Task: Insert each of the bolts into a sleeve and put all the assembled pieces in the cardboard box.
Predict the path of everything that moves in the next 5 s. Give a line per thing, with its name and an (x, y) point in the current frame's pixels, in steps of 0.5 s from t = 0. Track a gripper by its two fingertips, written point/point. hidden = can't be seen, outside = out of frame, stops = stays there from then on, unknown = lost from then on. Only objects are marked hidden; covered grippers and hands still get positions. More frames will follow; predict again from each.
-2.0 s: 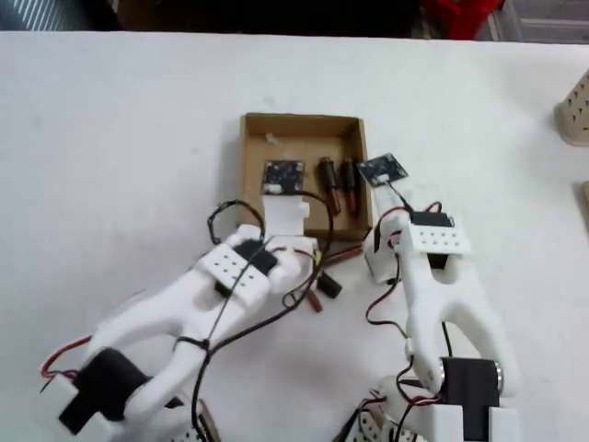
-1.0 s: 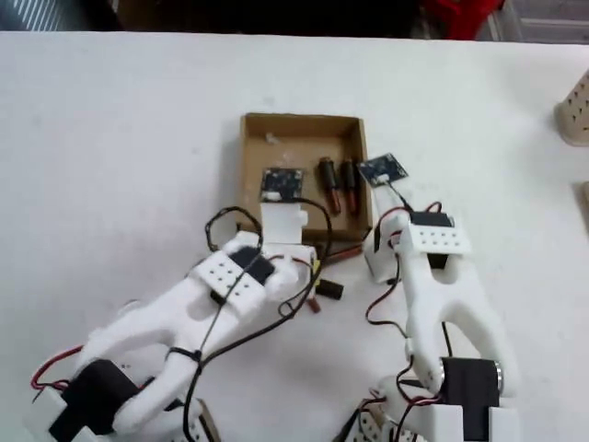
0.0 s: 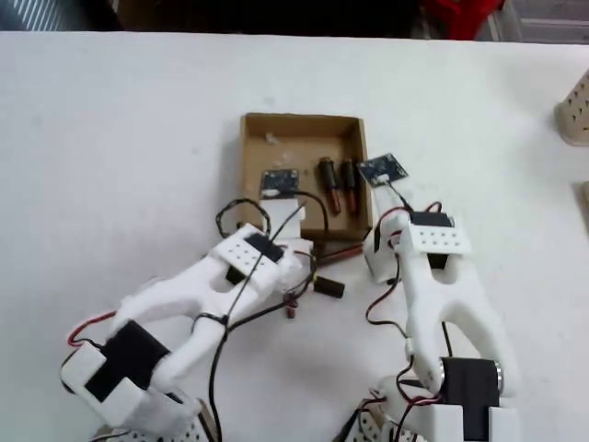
copper bolt: (292, 287) (286, 293) (271, 304) (252, 297) (229, 279) hidden hidden hidden hidden hidden hidden
black sleeve: hidden hidden hidden hidden hidden hidden hidden hidden (318, 216) (303, 210) (290, 208)
left gripper: (285, 282)/(306, 282) (283, 284)/(295, 286) (270, 292)/(282, 296) (250, 285)/(262, 288) (225, 267)/(238, 269) (211, 245)/(225, 245) (193, 214)/(207, 212) stops
right gripper: (388, 262)/(407, 255) (388, 262)/(407, 255) (388, 262)/(407, 255) (388, 262)/(407, 255) (388, 262)/(407, 255) (388, 261)/(407, 254) (383, 255)/(401, 249) (351, 238)/(371, 231) (320, 221)/(340, 214) (292, 205)/(312, 198) (278, 204)/(299, 196)

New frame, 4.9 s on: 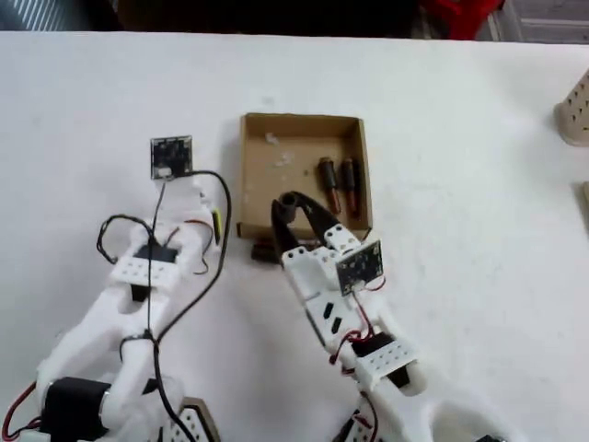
copper bolt: hidden hidden hidden (197, 184) (214, 172) (245, 192) (276, 215) (274, 216) (273, 216) (267, 211) (267, 206)
black sleeve: (288, 206) (299, 216) (288, 236) (281, 248) (281, 248) (281, 248) hidden hidden (272, 249) stops
left gripper: (193, 214)/(207, 212) (193, 214)/(207, 212) (193, 211)/(207, 209) (192, 187)/(206, 185) (212, 173)/(226, 174) (244, 195)/(259, 200) (273, 219)/(288, 226) (271, 218)/(286, 225) (269, 217)/(283, 224) (263, 211)/(277, 217) (262, 206)/(277, 212)
right gripper: (276, 202)/(296, 193) (287, 213)/(307, 205) (276, 233)/(296, 226) (270, 246)/(290, 239) (270, 246)/(290, 239) (270, 246)/(290, 239) (270, 246)/(290, 239) (266, 246)/(287, 239) stops

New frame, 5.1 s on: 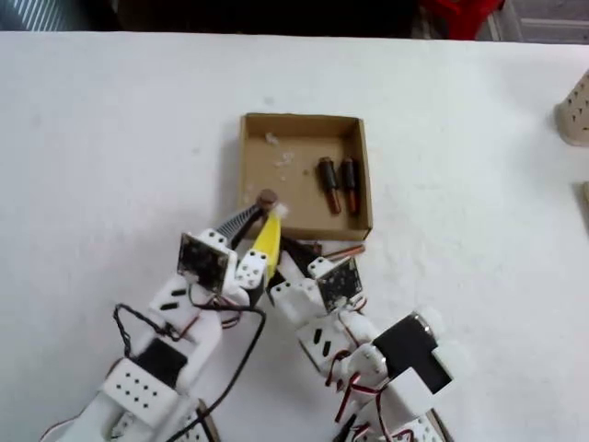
copper bolt: (267, 205) (267, 203) (267, 200) (267, 202) (266, 212) (266, 223) (270, 233) (273, 238) hidden hidden hidden
left gripper: (262, 205)/(277, 211) (263, 203)/(277, 208) (263, 200)/(278, 205) (263, 202)/(278, 208) (262, 213)/(277, 218) (262, 224)/(276, 229) (262, 230)/(294, 242) (259, 228)/(311, 246) (252, 219)/(306, 236) (245, 211)/(301, 225) (232, 215)/(282, 227)

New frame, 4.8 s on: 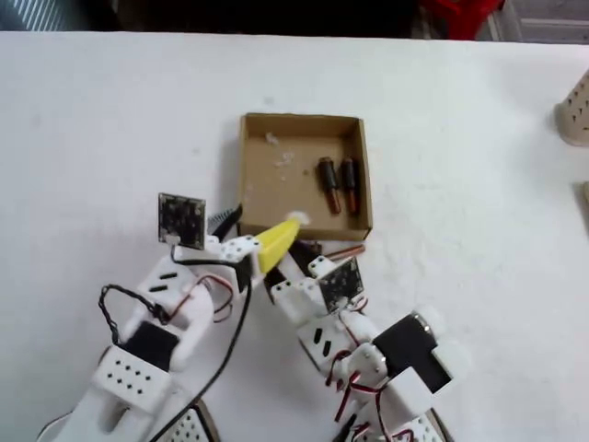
copper bolt: hidden hidden hidden (290, 231) (304, 222) (327, 205) (339, 192) (344, 169) hidden hidden (313, 189)
black sleeve: hidden hidden hidden (291, 240) (304, 231) (326, 214) (339, 200) (343, 173) hidden hidden hidden
left gripper: (241, 205)/(298, 219) (217, 228)/(258, 238) (193, 251)/(218, 256) (179, 267)/(193, 269) stops
right gripper: (263, 247)/(283, 239) (268, 241)/(289, 234) (272, 236)/(294, 229) (279, 231)/(301, 223) (293, 221)/(315, 215) (315, 208)/(337, 203) (327, 200)/(349, 195) (332, 173)/(354, 168) (325, 164)/(345, 159) (313, 169)/(331, 164) (302, 180)/(323, 174)

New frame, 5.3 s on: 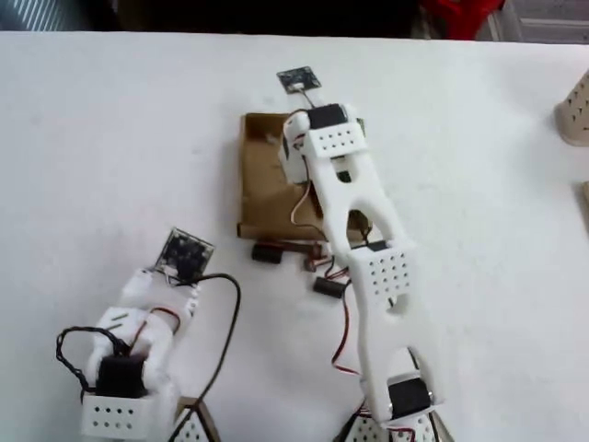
right gripper: (300, 180)/(325, 173) (299, 162)/(326, 157) (281, 217)/(305, 206) (265, 265)/(284, 248) (264, 276)/(277, 254) (266, 269)/(272, 244) (266, 264)/(269, 243) (296, 264)/(304, 249) (334, 266)/(347, 257) (368, 269)/(387, 264) (393, 273)/(412, 270)

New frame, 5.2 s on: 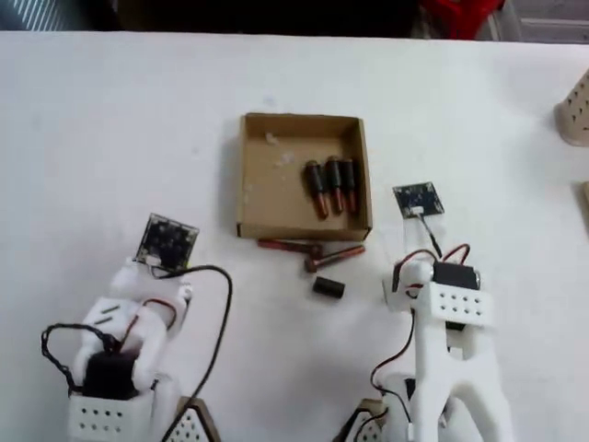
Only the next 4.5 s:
left gripper: (169, 262)/(182, 265) (224, 263)/(233, 274) (272, 273)/(276, 293) (287, 255)/(290, 280) (299, 240)/(303, 267) (303, 236)/(307, 258) (305, 236)/(311, 253) (306, 235)/(314, 248) (281, 246)/(290, 256) (224, 237)/(236, 243)
right gripper: (403, 275)/(421, 273) (432, 286)/(450, 286) (433, 288)/(452, 287) (433, 289)/(451, 288) (432, 289)/(451, 288) (431, 290)/(449, 288) (430, 290)/(449, 288) (430, 290)/(448, 288) (430, 290)/(448, 288) (421, 286)/(439, 285)

